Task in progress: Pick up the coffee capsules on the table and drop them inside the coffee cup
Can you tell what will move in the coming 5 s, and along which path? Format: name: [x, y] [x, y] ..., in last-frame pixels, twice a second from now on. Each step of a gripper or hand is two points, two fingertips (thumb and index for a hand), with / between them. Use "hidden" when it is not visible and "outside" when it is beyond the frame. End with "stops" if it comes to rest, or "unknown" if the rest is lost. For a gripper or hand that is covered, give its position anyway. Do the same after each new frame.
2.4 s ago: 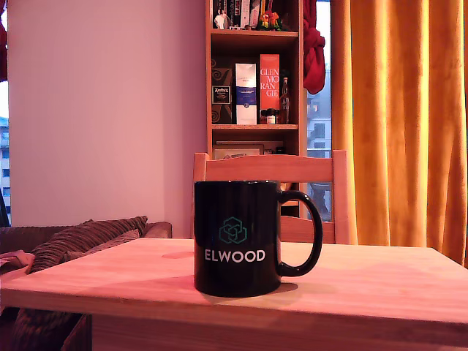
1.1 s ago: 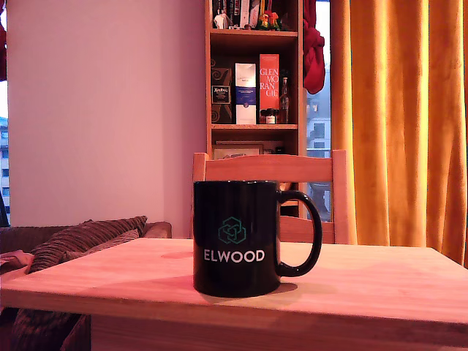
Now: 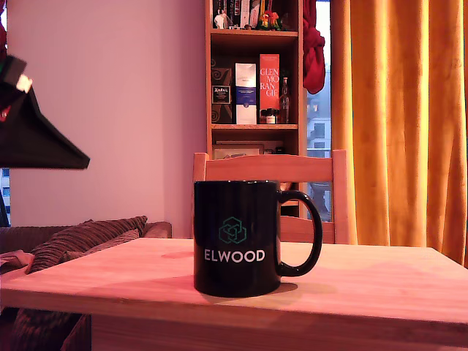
gripper: [87, 162]/[87, 162] [89, 178]/[96, 177] [101, 201]/[125, 199] [113, 206]/[136, 208] [149, 212]/[170, 213] [177, 223]/[197, 224] [202, 237]/[221, 238] [209, 235]/[228, 237] [211, 241]/[230, 243] [212, 249]/[225, 250] [215, 251]/[225, 251]

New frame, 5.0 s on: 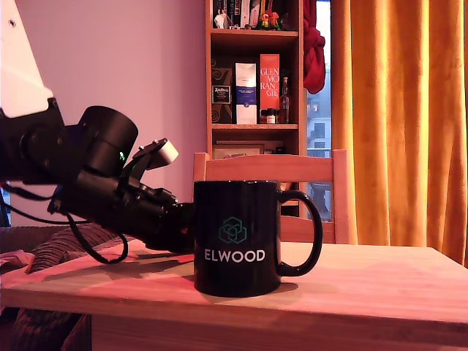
blue coffee capsule: hidden hidden [174, 156] [171, 141] [223, 114] [239, 112] [244, 142] [246, 156] hidden hidden hidden
gripper: [215, 251]/[225, 251] [206, 231]/[215, 229] [181, 199]/[191, 195] [169, 155]/[179, 149] [221, 132]/[232, 125] [241, 132]/[252, 125] [243, 180]/[255, 176] [245, 179]/[257, 175] [244, 180]/[261, 174] [237, 184]/[269, 170] [245, 185]/[263, 176]

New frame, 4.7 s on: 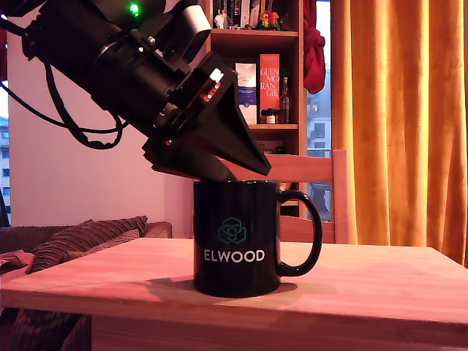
cream coffee capsule: hidden hidden hidden hidden [127, 254] [109, 251] [124, 251] [124, 251] [122, 251] [115, 251] [119, 251]
human hand: outside outside outside outside [116, 243]/[139, 254] [52, 167]/[115, 163] outside outside outside outside outside
gripper: [237, 185]/[269, 171] [248, 171]/[258, 165] [185, 97]/[185, 97] [99, 108]/[100, 108] [54, 192]/[54, 192] [50, 214]/[50, 214] [63, 205]/[64, 205] [98, 199]/[98, 199] [89, 206]/[90, 206] [90, 205]/[92, 205] [80, 210]/[114, 200]

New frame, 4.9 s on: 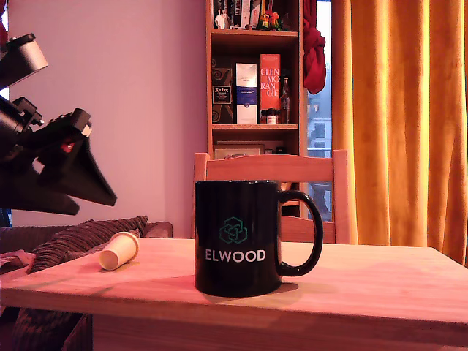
cream coffee capsule: [119, 251] [119, 251] [119, 251] [119, 251] [119, 251] [119, 251] [119, 250] [121, 208] [127, 117] [145, 90] [195, 99]
gripper: [81, 209]/[113, 200] [75, 211]/[117, 199] [93, 210]/[133, 201] [102, 247]/[142, 244] [108, 258]/[147, 256] [108, 259]/[144, 258] [118, 259]/[134, 259] [121, 258]/[137, 258] [124, 125]/[138, 120] [147, 99]/[160, 90] [200, 108]/[213, 98]

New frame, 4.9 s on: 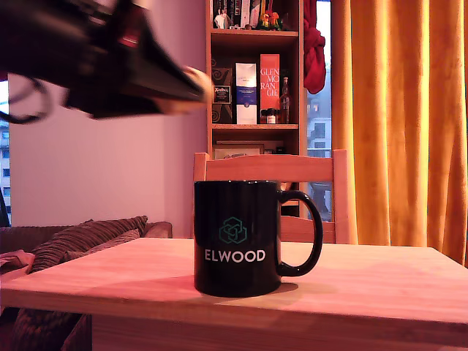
cream coffee capsule: [184, 91] [242, 129] [248, 163] [250, 169] [251, 172] hidden hidden hidden hidden hidden hidden
gripper: [186, 103]/[199, 93] [243, 140]/[258, 132] [250, 177]/[266, 171] [250, 177]/[266, 171] [245, 180]/[279, 165] [251, 174]/[284, 158] [241, 88]/[243, 87] [132, 116]/[133, 116] [33, 117]/[34, 117] [16, 126]/[16, 126] outside

